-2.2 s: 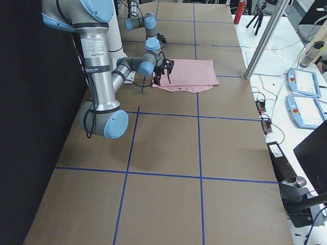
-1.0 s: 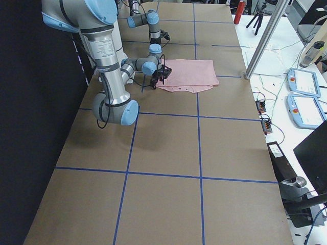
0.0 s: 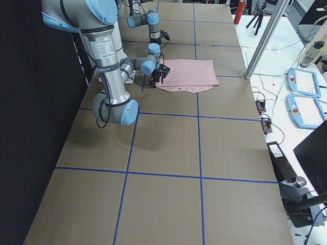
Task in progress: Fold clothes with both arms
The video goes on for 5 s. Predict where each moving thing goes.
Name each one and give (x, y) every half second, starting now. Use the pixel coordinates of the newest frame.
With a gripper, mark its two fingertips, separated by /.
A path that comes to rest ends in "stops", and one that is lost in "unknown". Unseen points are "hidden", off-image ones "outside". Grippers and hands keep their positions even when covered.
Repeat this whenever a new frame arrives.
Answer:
pink shirt: (187, 75) (187, 75) (185, 74) (181, 74) (177, 73) (179, 74) (183, 74) (188, 75) (192, 76) stops
robot's left gripper: (158, 59)/(158, 60) (158, 60)/(158, 60) (157, 59)/(157, 59) (152, 53)/(152, 53) (146, 49)/(146, 50) (162, 50)/(162, 50) (170, 53)/(170, 53) (195, 53)/(196, 54) (204, 48)/(208, 50) (201, 39)/(205, 41) (201, 15)/(201, 19)
robot's right gripper: (158, 83)/(154, 88) (157, 84)/(156, 85) (157, 82)/(157, 83) (151, 77)/(151, 77) (149, 75)/(149, 75) (164, 75)/(164, 75) (175, 76)/(175, 76) (196, 78)/(196, 79) (213, 81)/(210, 86) (223, 81)/(218, 90) (231, 105)/(229, 117)

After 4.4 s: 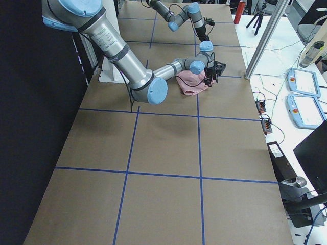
robot's left gripper: (202, 43)/(206, 46) (200, 22)/(202, 25) outside/(199, 5) outside outside/(187, 2) outside/(185, 2) stops
robot's right gripper: (220, 79)/(214, 88) (229, 96)/(227, 107) (219, 128)/(222, 142) (195, 138)/(199, 155) (189, 148)/(193, 166) (188, 152)/(190, 170) (191, 157)/(193, 175) (193, 159)/(194, 177) stops

